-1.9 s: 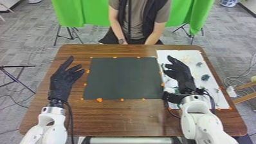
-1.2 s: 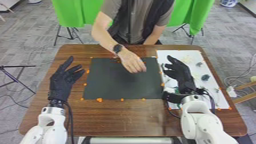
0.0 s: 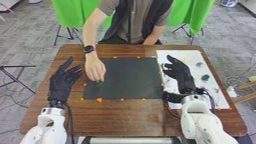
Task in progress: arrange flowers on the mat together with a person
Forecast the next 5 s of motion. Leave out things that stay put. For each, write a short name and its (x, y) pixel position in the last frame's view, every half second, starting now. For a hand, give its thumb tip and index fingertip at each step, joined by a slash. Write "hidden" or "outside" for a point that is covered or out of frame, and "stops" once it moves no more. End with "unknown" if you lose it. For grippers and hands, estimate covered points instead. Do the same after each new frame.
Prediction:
green leafy sprig: (99, 83) (100, 88) stops
branching sprig with buds: (207, 94) (207, 94) (207, 94) (207, 94) (207, 94) hidden hidden (207, 94) (206, 92) (201, 76) (161, 68)
left robot hand: (61, 66)/(72, 57) (61, 66)/(71, 58) (60, 66)/(71, 58) (59, 67)/(70, 59) (58, 67)/(69, 59) (55, 66)/(65, 58) (55, 66)/(65, 57) (54, 65)/(65, 57) stops
right robot hand: (179, 64)/(168, 56) (180, 64)/(168, 57) (180, 64)/(169, 56) (180, 64)/(169, 56) (183, 64)/(172, 57) (195, 68)/(186, 64) (202, 81)/(196, 78) (210, 94)/(206, 93) (210, 96)/(205, 95) (205, 83)/(201, 81) (168, 75)/(163, 73)
human hand with watch on the left: (104, 75)/(102, 81) (104, 83)/(102, 87) (104, 90)/(100, 94) (106, 80)/(98, 85) (106, 41)/(101, 44) (101, 44)/(93, 45) stops

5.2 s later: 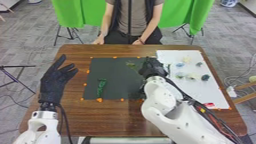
branching sprig with buds: (137, 68) (119, 81) (115, 88) (115, 90) stops
thin dark green stem: hidden (163, 70) (163, 70) (163, 70) (163, 70) hidden (163, 70) (163, 70) (162, 71) (148, 80) (139, 85)
thin dark green stem: (168, 72) (168, 72) (168, 72) (168, 72) (168, 72) hidden (168, 72) (168, 72) (167, 73) (153, 81) (145, 87)
left robot hand: (54, 64)/(64, 55) (57, 62)/(68, 53) (57, 61)/(68, 52) (58, 60)/(69, 51) (53, 64)/(65, 54) (50, 70)/(62, 59) (52, 73)/(63, 62) (51, 74)/(62, 63) stops
right robot hand: (144, 73)/(139, 72) (126, 83)/(122, 82) (122, 88)/(118, 87) (121, 87)/(114, 85) (135, 58)/(122, 64) (168, 50)/(154, 49) (189, 62)/(172, 59) (192, 70)/(175, 67) (189, 70)/(171, 67) (185, 66)/(168, 65) (185, 65)/(168, 64)
human hand with watch on the left: (102, 44)/(95, 45) (102, 44)/(95, 45) (102, 44)/(95, 45) (102, 44)/(95, 45) (102, 44)/(95, 45) (102, 44)/(95, 45) (101, 42)/(95, 44) (135, 51)/(136, 54) (159, 64)/(162, 67) (148, 75)/(149, 79) (135, 63)/(135, 69)

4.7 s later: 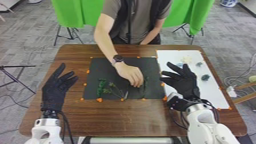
pale blue rose: hidden hidden hidden hidden (180, 76) hidden hidden hidden (100, 81) hidden hidden
left robot hand: (53, 74)/(64, 64) (53, 74)/(64, 64) (53, 74)/(64, 64) (52, 73)/(64, 63) (52, 73)/(63, 62) (52, 72)/(63, 61) (52, 69)/(63, 58) (50, 61)/(62, 48) (49, 53)/(62, 38) (49, 50)/(63, 34) (48, 51)/(62, 35)
right robot hand: (185, 65)/(168, 64) (185, 66)/(168, 64) (185, 66)/(170, 65) (187, 66)/(175, 68) (187, 67)/(177, 70) (182, 72)/(174, 75) (171, 77)/(165, 79) (137, 79)/(132, 77) (102, 80)/(98, 76) (93, 82)/(87, 77) (92, 83)/(85, 80)
human hand with watch on the left: (140, 80)/(141, 85) (132, 51)/(131, 58) (122, 39)/(119, 46) (113, 42)/(106, 45) (105, 44)/(96, 45) stops

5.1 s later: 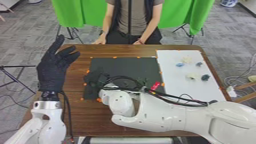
white carnation: (193, 76) (193, 76) (193, 76) hidden hidden hidden hidden (116, 59) (106, 69) (101, 74) (101, 74)
left robot hand: (48, 51)/(61, 36) (36, 53)/(50, 37) (30, 68)/(42, 54) (35, 70)/(46, 57) (40, 73)/(50, 60) (43, 75)/(53, 62) (44, 75)/(54, 62) (45, 75)/(55, 62) stops
right robot hand: (92, 82)/(85, 79) (84, 54)/(77, 72) (136, 34)/(124, 45) (158, 46)/(145, 52) (181, 58)/(166, 58) (194, 65)/(178, 62) (194, 64)/(177, 61) (193, 63)/(176, 59) (192, 62)/(176, 59) (191, 62)/(176, 59) (200, 66)/(190, 61)
human hand with watch on the left: (104, 44)/(96, 45) (104, 44)/(96, 45) (104, 44)/(96, 45) (123, 44)/(119, 46) (141, 44)/(141, 48) (147, 46)/(148, 50) (132, 50)/(132, 54) (117, 54)/(115, 58) (106, 63)/(101, 67) (98, 40)/(93, 44) (100, 41)/(94, 43)

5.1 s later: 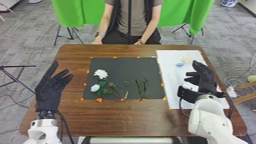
left robot hand: (45, 74)/(56, 62) (43, 72)/(54, 59) (42, 70)/(53, 58) (42, 68)/(53, 57) (42, 68)/(53, 57) (40, 69)/(51, 57) (40, 68)/(51, 55) (42, 65)/(53, 53) stops
right robot hand: (203, 68)/(194, 62) (210, 68)/(200, 66) (207, 72)/(199, 70) (205, 77)/(198, 75) (203, 76)/(198, 76) (190, 67)/(184, 66) (159, 67)/(154, 63) (122, 76)/(117, 70) (108, 84)/(102, 78) (108, 85)/(101, 79) (107, 85)/(100, 80)

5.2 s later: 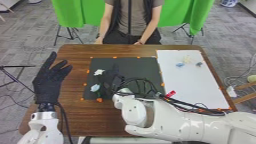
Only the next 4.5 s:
small light blue flower: (180, 64) (180, 64) (180, 64) (180, 64) hidden hidden (180, 64) (180, 64) (150, 69) (127, 78)
left robot hand: (43, 65)/(54, 52) (43, 65)/(54, 53) (44, 65)/(55, 53) (43, 65)/(54, 53) (42, 68)/(53, 56) (44, 73)/(54, 60) (47, 75)/(58, 63) (49, 76)/(60, 63) (50, 75)/(61, 63) (51, 74)/(62, 62)
right robot hand: (107, 85)/(100, 80) (107, 85)/(100, 80) (109, 80)/(99, 77) (108, 63)/(95, 70) (138, 55)/(124, 59) (192, 54)/(177, 48) (195, 69)/(182, 64) (192, 77)/(179, 73) (188, 69)/(175, 66) (187, 67)/(175, 64)
human hand with watch on the left: (101, 44)/(96, 46) (101, 44)/(96, 46) (101, 44)/(96, 46) (101, 44)/(96, 46) (101, 44)/(96, 46) (101, 44)/(96, 46) (123, 43)/(120, 46) (170, 55)/(172, 59) (149, 64)/(148, 69) (126, 71)/(124, 76)

